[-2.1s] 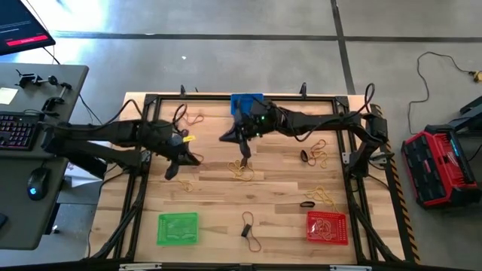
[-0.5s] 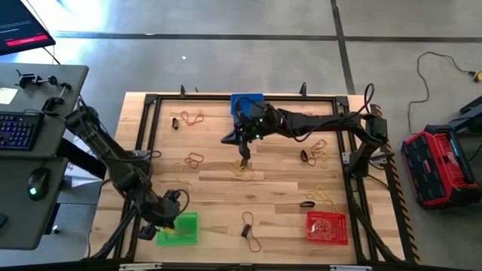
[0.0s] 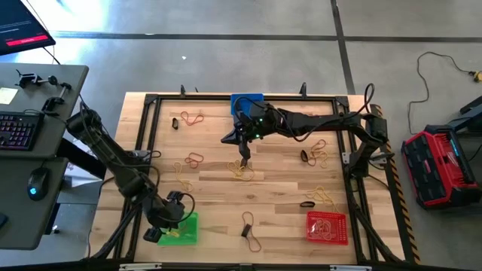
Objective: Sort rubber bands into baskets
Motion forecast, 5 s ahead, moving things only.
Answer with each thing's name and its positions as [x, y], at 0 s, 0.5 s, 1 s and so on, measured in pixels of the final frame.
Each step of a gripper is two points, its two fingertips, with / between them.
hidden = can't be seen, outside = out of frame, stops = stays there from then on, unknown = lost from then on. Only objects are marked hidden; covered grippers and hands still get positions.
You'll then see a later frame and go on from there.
robot's left gripper: [176, 228]/[176, 228] [178, 225]/[176, 230] [188, 220]/[188, 220] [203, 196]/[203, 196] [213, 182]/[213, 182] [217, 179]/[217, 179] [223, 167]/[223, 167] [225, 158]/[225, 158] [223, 156]/[223, 156] [221, 158]/[221, 158] [219, 162]/[219, 162]
robot's right gripper: [222, 142]/[222, 142] [222, 142]/[222, 142] [221, 142]/[221, 142] [226, 145]/[226, 145] [227, 152]/[227, 152] [238, 148]/[238, 148] [241, 148]/[241, 148] [241, 149]/[241, 149] [241, 149]/[241, 149] [245, 152]/[245, 152] [248, 153]/[251, 150]

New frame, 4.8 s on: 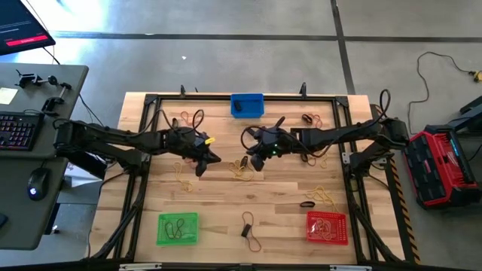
black rubber band: [244, 161] [244, 161] [244, 161] hidden hidden hidden hidden hidden hidden [241, 108] [247, 107]
robot's right gripper: [247, 152]/[248, 150] [246, 155]/[249, 153] [248, 157]/[251, 155] [247, 157]/[251, 154] [246, 159]/[253, 155] [244, 159]/[249, 156] [246, 160]/[248, 159] [239, 152]/[239, 152] [241, 126]/[241, 126] [250, 107]/[250, 107] [254, 108]/[254, 108]

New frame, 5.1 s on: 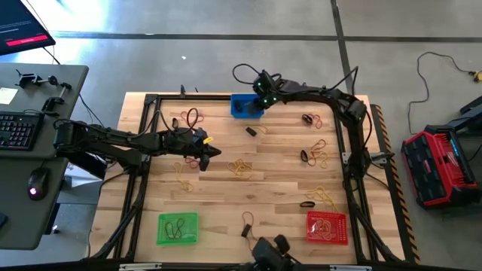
robot's right gripper: [255, 107]/[255, 107] [255, 101]/[255, 101] [249, 104]/[249, 104] [251, 107]/[251, 107] [251, 108]/[253, 106] [251, 109]/[255, 105] [248, 100]/[251, 97] [235, 97]/[235, 97] [225, 97]/[225, 97] [221, 103]/[221, 103] [233, 105]/[233, 105]

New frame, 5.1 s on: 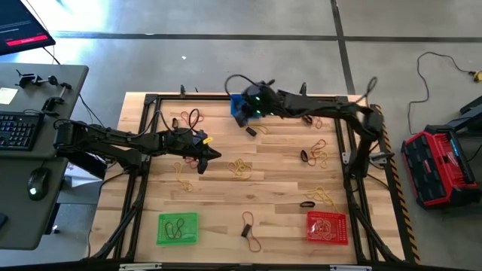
robot's right gripper: [238, 108]/[238, 108] [265, 136]/[265, 136] [295, 153]/[295, 153] [307, 149]/[307, 149] [315, 142]/[316, 141] [317, 137]/[321, 136] [320, 136]/[324, 136] [316, 142]/[322, 142] [313, 143]/[319, 143] [313, 144]/[316, 144] [309, 141]/[309, 141]

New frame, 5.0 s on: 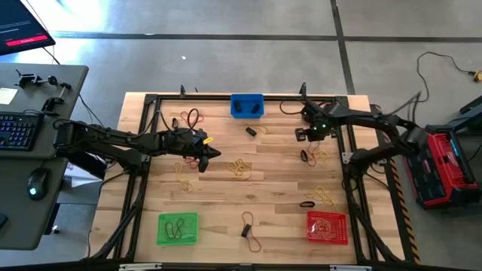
robot's right gripper: [309, 141]/[309, 141] [310, 139]/[312, 139] [313, 136]/[318, 135] [313, 138]/[317, 137] [313, 140]/[316, 138] [316, 139]/[316, 139] [310, 128]/[310, 128] [316, 136]/[319, 134] [316, 138]/[320, 136] [316, 140]/[320, 139] [316, 141]/[316, 141]

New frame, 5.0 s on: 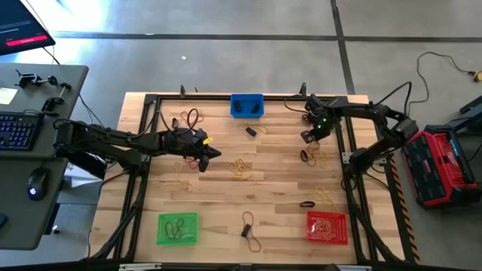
red rubber band: [313, 151] [310, 148] [300, 141] [283, 136] [267, 135] [260, 139] [262, 136] [264, 137] [261, 145] [261, 146] [247, 152]
robot's left gripper: [221, 154]/[221, 154] [221, 154]/[221, 154] [222, 154]/[222, 154] [227, 144]/[228, 146] [231, 131]/[232, 135] [247, 130]/[249, 134] [256, 131]/[259, 138] [263, 132]/[266, 140] [267, 133]/[270, 140] [268, 139]/[268, 139] [254, 141]/[254, 141]
robot's right gripper: [316, 141]/[316, 141] [309, 131]/[309, 131] [297, 129]/[297, 129] [282, 128]/[282, 128] [269, 128]/[269, 128] [265, 130]/[265, 130] stops

